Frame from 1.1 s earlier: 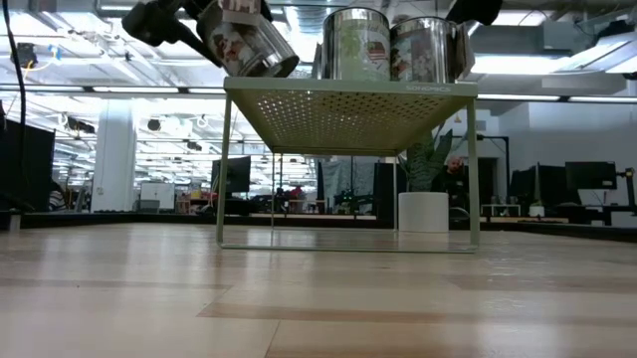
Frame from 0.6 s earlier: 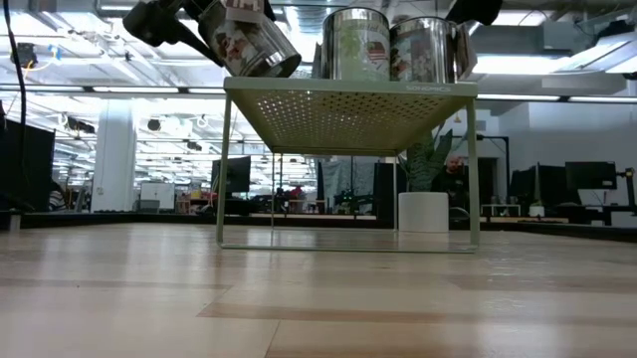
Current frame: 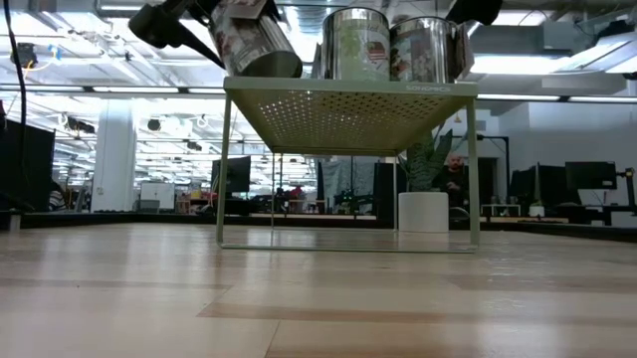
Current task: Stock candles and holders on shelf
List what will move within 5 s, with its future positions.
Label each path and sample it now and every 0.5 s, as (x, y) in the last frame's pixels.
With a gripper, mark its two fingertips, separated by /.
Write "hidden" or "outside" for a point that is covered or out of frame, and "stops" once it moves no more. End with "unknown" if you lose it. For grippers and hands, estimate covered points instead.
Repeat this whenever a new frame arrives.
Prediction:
silver floral candle with tag: (256, 40) (258, 42) (256, 44) (267, 43) (275, 44) (286, 46) stops
robot's left gripper: (226, 66)/(278, 18) (233, 76)/(285, 29) (234, 78)/(285, 32) (245, 71)/(294, 21) (244, 63)/(291, 12) (244, 55)/(290, 3) (226, 17)/outside outside outside outside outside
robot's right gripper: outside/(447, 26) outside/(447, 26) outside/(447, 26) outside/(447, 26) outside/(447, 26) outside/(447, 26) outside/(447, 26) outside/(447, 26) outside/(445, 25) outside outside

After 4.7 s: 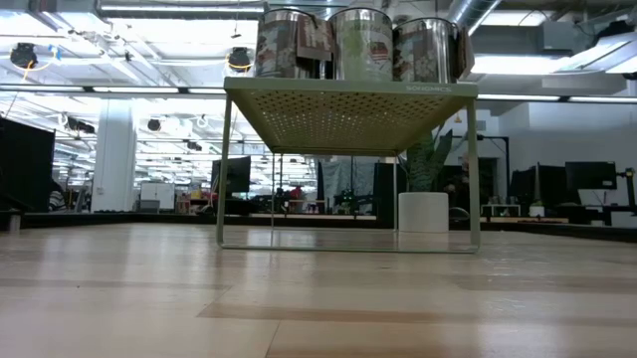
robot's left gripper: outside outside (171, 32)/outside (154, 72)/(110, 4) (154, 88)/(113, 26) (155, 93)/(115, 32) (156, 109)/(118, 50) (157, 67)/(114, 2) stops
robot's right gripper: outside outside outside/(516, 32) (559, 19)/(518, 53) (558, 37)/(517, 66) (558, 45)/(517, 74) stops

